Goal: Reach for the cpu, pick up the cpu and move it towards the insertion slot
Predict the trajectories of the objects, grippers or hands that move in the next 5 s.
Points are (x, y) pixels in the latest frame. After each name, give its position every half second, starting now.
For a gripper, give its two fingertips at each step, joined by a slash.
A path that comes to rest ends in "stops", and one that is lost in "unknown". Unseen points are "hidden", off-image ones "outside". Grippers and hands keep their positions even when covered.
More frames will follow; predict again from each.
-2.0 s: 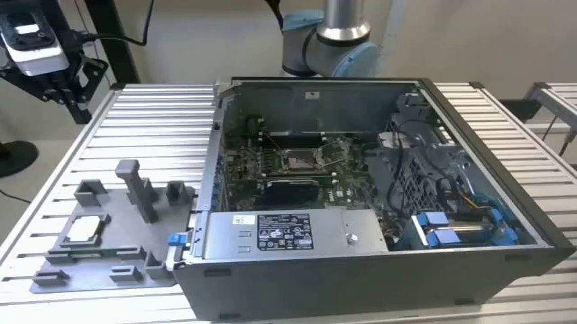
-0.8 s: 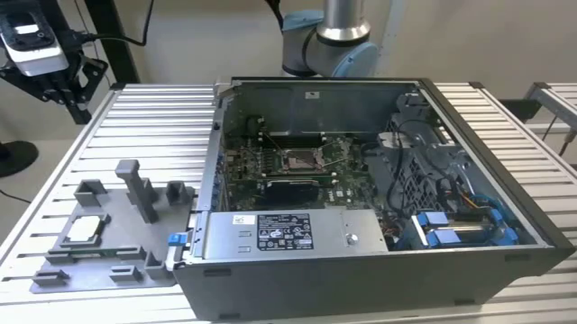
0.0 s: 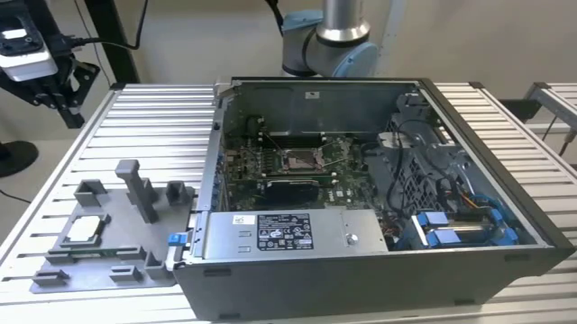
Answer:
black two-finger gripper: (72, 126)/(80, 125) (66, 129)/(74, 128) (59, 132)/(67, 132) (54, 137)/(62, 137) (50, 146)/(58, 145) (48, 152)/(56, 151) (47, 155)/(55, 154) (47, 157)/(55, 156) (47, 157)/(55, 156) (44, 157)/(57, 156) (38, 156)/(61, 155)

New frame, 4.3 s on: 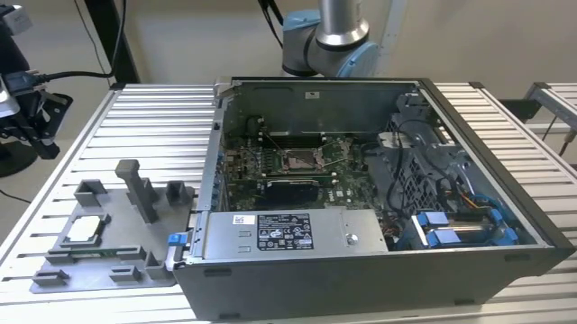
black two-finger gripper: (47, 157)/(55, 156) (41, 156)/(59, 155) (34, 156)/(64, 155) (28, 156)/(68, 154) (22, 156)/(72, 154) (24, 160)/(74, 158) (27, 163)/(76, 162) (28, 166)/(78, 164) (30, 168)/(79, 166) (32, 170)/(81, 168) (35, 173)/(82, 171)

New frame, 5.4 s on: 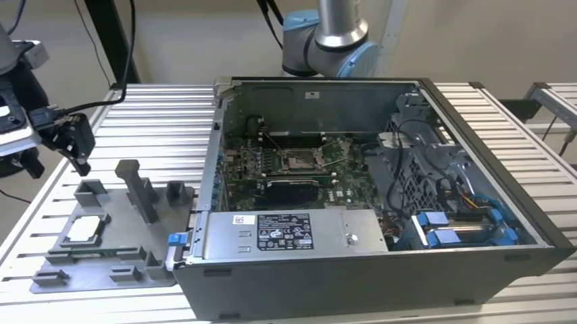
black two-finger gripper: (37, 176)/(84, 174) (40, 181)/(86, 178) (42, 185)/(87, 182) (44, 189)/(89, 186) (46, 192)/(90, 190) (48, 196)/(92, 194) (49, 200)/(93, 198) (49, 204)/(93, 202) (49, 209)/(92, 206) (49, 213)/(92, 211) (49, 218)/(92, 215)

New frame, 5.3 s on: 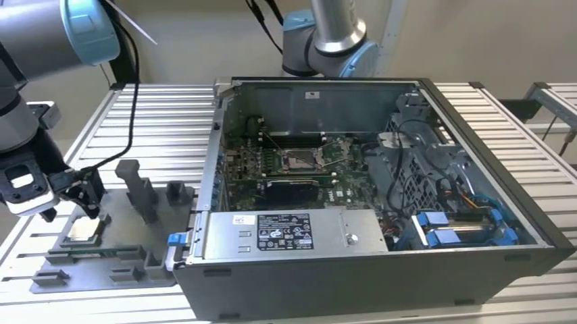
black two-finger gripper: (50, 220)/(93, 217) (52, 223)/(95, 220) (55, 225)/(97, 223) (58, 228)/(99, 225) (59, 229)/(100, 227) (61, 231)/(101, 228) (62, 232)/(101, 229) (62, 232)/(102, 230) (63, 232)/(102, 230) (66, 232)/(99, 230) (68, 232)/(97, 230)

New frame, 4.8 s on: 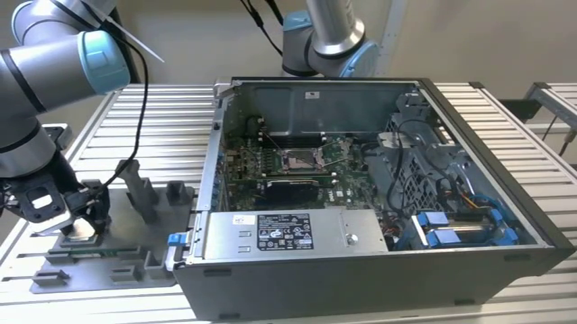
silver square CPU: (83, 229) (81, 227) (78, 224) (74, 219) (69, 214) (62, 206) (55, 198) (47, 190) (38, 179) (28, 167) (19, 156)
black two-finger gripper: (68, 232)/(97, 230) (67, 231)/(96, 229) (64, 228)/(94, 226) (59, 223)/(90, 221) (54, 219)/(87, 217) (46, 210)/(80, 208) (38, 202)/(73, 200) (30, 193)/(66, 190) (21, 182)/(58, 180) (12, 171)/(50, 169) (4, 160)/(42, 158)

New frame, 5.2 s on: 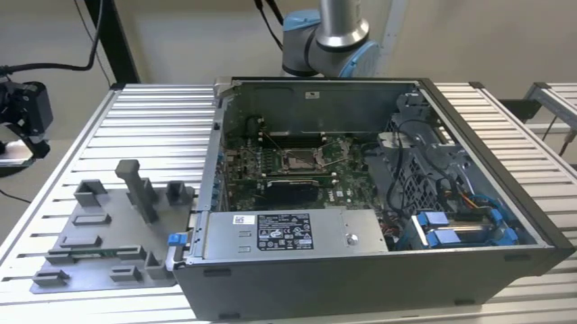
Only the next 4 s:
silver square CPU: (15, 152) (13, 150) (11, 147) (9, 145) (21, 145) (32, 145) (43, 144) (53, 144) (64, 143)
black two-finger gripper: (0, 156)/(39, 154) (0, 153)/(37, 151) (0, 151)/(35, 148) (0, 148)/(33, 146) (7, 148)/(45, 146) (14, 148)/(57, 146) (25, 148)/(67, 145) (36, 147)/(77, 145) (47, 147)/(86, 144)

